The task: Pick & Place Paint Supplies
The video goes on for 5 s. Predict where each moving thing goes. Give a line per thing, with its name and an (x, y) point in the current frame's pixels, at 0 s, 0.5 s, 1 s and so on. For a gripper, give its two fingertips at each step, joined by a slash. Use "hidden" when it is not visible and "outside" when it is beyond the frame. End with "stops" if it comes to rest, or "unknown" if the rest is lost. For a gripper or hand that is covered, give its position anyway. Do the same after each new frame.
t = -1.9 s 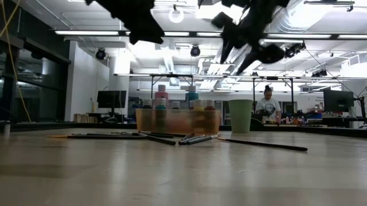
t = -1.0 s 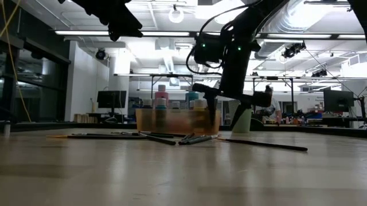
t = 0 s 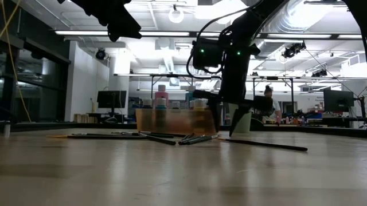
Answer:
thin dark paintbrush: (205, 138) (205, 138) (205, 138) (205, 138) (205, 138) (205, 138) (205, 138) (206, 138) (209, 132) (220, 98) (229, 76)
robot's left gripper: (141, 37)/(140, 30) (141, 37)/(140, 29) (140, 39)/(139, 31) (139, 39)/(139, 31) (139, 40)/(138, 32) (138, 41)/(137, 33) (138, 41)/(137, 33) (137, 41)/(136, 34) stops
robot's right gripper: (217, 134)/(228, 137) (216, 136)/(226, 139) (219, 143)/(230, 145) (220, 143)/(231, 145) (222, 144)/(229, 145) (221, 144)/(229, 145) (221, 144)/(228, 145) (224, 144)/(224, 144) (224, 133)/(224, 133) (225, 98)/(225, 98) (244, 44)/(244, 44)

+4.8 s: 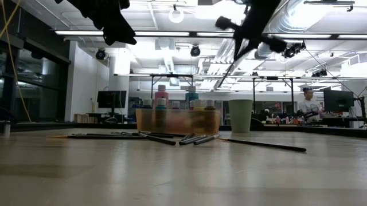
thin dark paintbrush: (227, 73) (232, 81) (237, 88) (237, 95) hidden hidden hidden hidden hidden hidden hidden
robot's right gripper: (235, 60)/(235, 60) (249, 46)/(249, 46) (241, 67)/(241, 67) (236, 80)/(236, 80) (233, 84)/(238, 83) (219, 77)/(226, 81) (218, 76)/(227, 81) (217, 102)/(229, 106) (211, 131)/(223, 135) (211, 134)/(223, 138) (216, 136)/(222, 138)

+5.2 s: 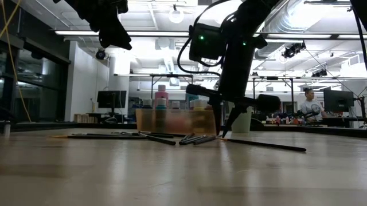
grey-handled paintbrush: (207, 140) (208, 140) (216, 106) (231, 76) (243, 70) (241, 89) (238, 100) (235, 110) stops
robot's left gripper: (131, 48)/(130, 42) (131, 49)/(130, 42) (130, 49)/(130, 42) (130, 49)/(130, 42) (131, 51)/(130, 44) (131, 50)/(130, 43) (128, 39)/(127, 31) (121, 28)/(118, 19) (103, 34)/(100, 23) (100, 39)/(96, 28) (100, 40)/(96, 29)
robot's right gripper: (218, 137)/(222, 138) (221, 137)/(221, 137) (218, 118)/(218, 118) (239, 58)/(239, 58) (247, 52)/(247, 53) (244, 74)/(244, 74) (242, 75)/(244, 75) (224, 77)/(233, 78) (216, 72)/(223, 77) (223, 84)/(231, 89) (219, 115)/(229, 119)

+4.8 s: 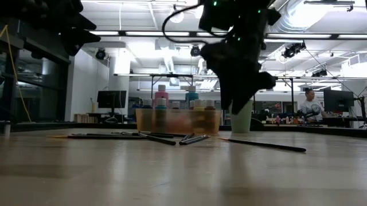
black paintbrush with orange tip: (262, 144) (262, 144) (262, 144) (262, 144) (261, 144) (253, 131) (240, 105) (232, 75) (233, 77) (237, 92) (238, 103)
robot's left gripper: (100, 40)/(96, 29) (100, 41)/(96, 30) (99, 43)/(95, 33) (98, 46)/(94, 35) (98, 46)/(95, 36) (98, 46)/(95, 36) (98, 46)/(95, 36) (99, 48)/(96, 38) stops
robot's right gripper: (225, 110)/(234, 113) (213, 117)/(223, 117) (213, 124)/(223, 123) (215, 140)/(226, 138) (219, 140)/(224, 139) (223, 140)/(223, 140) (221, 95)/(221, 95) (227, 50)/(227, 50) (229, 54)/(229, 54) (230, 77)/(230, 77) (231, 82)/(232, 82)

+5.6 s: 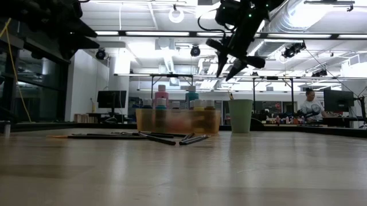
robot's left gripper: (99, 47)/(97, 37) (99, 45)/(96, 35) (98, 44)/(95, 34) (94, 49)/(91, 40) (95, 49)/(92, 40) (95, 49)/(92, 39) (95, 49)/(92, 40) (93, 52)/(90, 42) stops
robot's right gripper: (218, 78)/(226, 81) (208, 74)/(217, 79) (205, 100)/(216, 105) (205, 127)/(218, 130) (182, 111)/(192, 116) (165, 92)/(174, 95) (206, 114)/(217, 114) (207, 127)/(218, 127) (208, 134)/(219, 134) (208, 134)/(215, 134) (212, 146)/(217, 146)

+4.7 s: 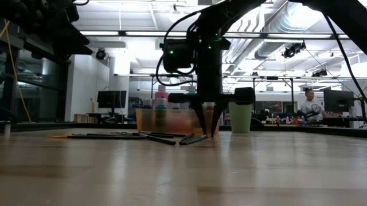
dark fine-tipped paintbrush: (197, 140) (200, 140) (202, 140) (220, 112) (231, 85) (236, 76) (239, 81) (241, 88) (241, 101) (239, 111) (239, 112)
robot's left gripper: (92, 53)/(89, 44) (92, 53)/(89, 44) (91, 53)/(89, 44) (92, 53)/(89, 44) (92, 53)/(89, 44) (92, 54)/(89, 45) (92, 54)/(90, 45) (92, 54)/(90, 45) (92, 54)/(90, 45) (92, 54)/(90, 45) (94, 68)/(92, 60)
robot's right gripper: (211, 141)/(216, 141) (212, 147)/(217, 147) (216, 147)/(216, 147) (227, 108)/(227, 108) (236, 58)/(236, 58) (238, 54)/(238, 54) (239, 58)/(239, 58) (242, 68)/(242, 68) (242, 71)/(244, 71) (236, 74)/(245, 74) (262, 57)/(271, 55)

